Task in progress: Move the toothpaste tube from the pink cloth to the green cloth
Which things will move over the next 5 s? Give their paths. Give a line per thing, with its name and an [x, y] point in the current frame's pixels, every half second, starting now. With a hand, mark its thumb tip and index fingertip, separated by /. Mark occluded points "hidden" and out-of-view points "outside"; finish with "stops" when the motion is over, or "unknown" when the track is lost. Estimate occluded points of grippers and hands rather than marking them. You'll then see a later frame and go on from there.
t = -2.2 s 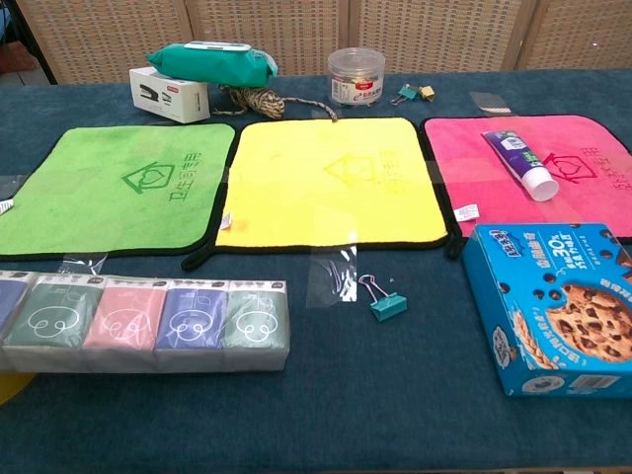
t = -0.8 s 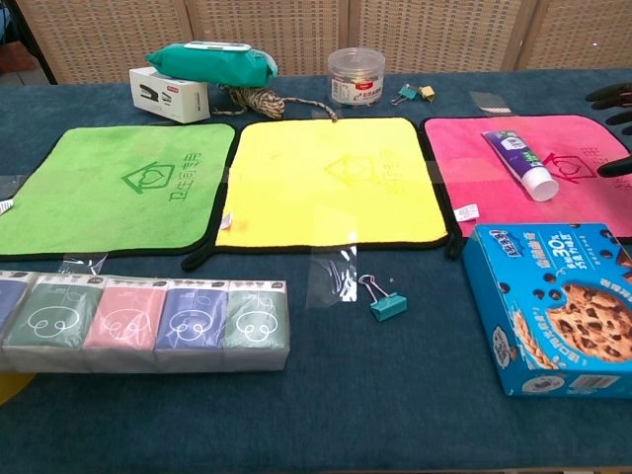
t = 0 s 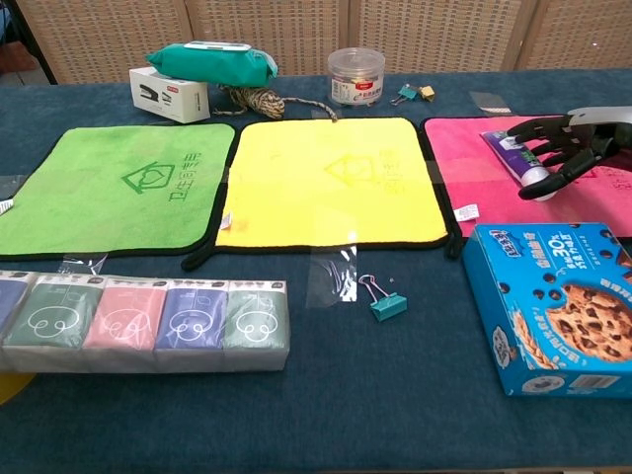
purple toothpaste tube: [518, 165] [488, 160] [449, 166] [412, 168] [367, 171] [343, 170] [314, 171] [301, 171] stops
left robot hand: outside outside outside outside outside outside outside outside outside [96, 155]/[194, 45] [178, 183]/[271, 98]
right robot hand: [520, 195]/[508, 132] [483, 193]/[470, 131] [447, 199]/[432, 135] [410, 203]/[394, 137] [362, 211]/[348, 143] [326, 208]/[315, 140] [284, 202]/[278, 135] [275, 184]/[265, 111] [423, 158]/[390, 63] outside outside

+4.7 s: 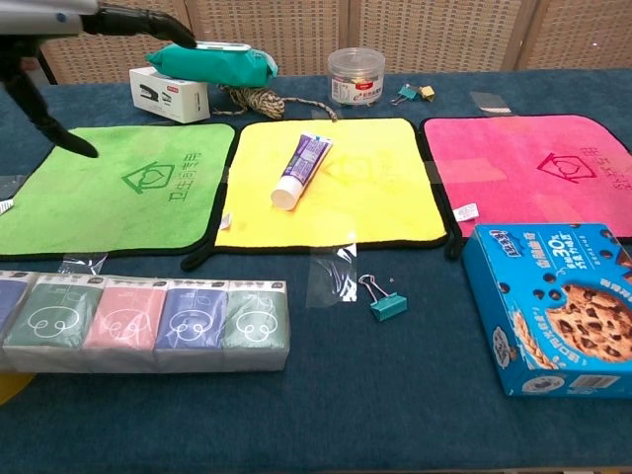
purple toothpaste tube: [301, 171] [301, 171] [301, 171] [301, 171] [291, 173] [266, 174] [244, 172] [223, 167] [203, 163] [186, 162] [168, 159]
left robot hand: [96, 155]/[194, 45] [232, 202]/[322, 132] [286, 228]/[360, 174] [290, 239]/[352, 195] [270, 240]/[330, 199] [238, 238]/[297, 198] [199, 240]/[262, 198] [171, 234]/[233, 192] [144, 227]/[206, 186] [120, 223]/[182, 180] [94, 219]/[156, 175]

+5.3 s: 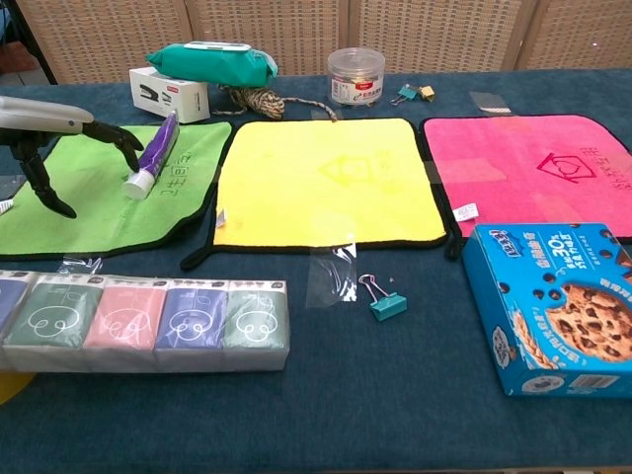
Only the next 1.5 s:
purple toothpaste tube: [154, 157] [139, 160] stops
left robot hand: [74, 216]/[136, 171] [28, 207]/[85, 156] [0, 148]/[37, 83] outside

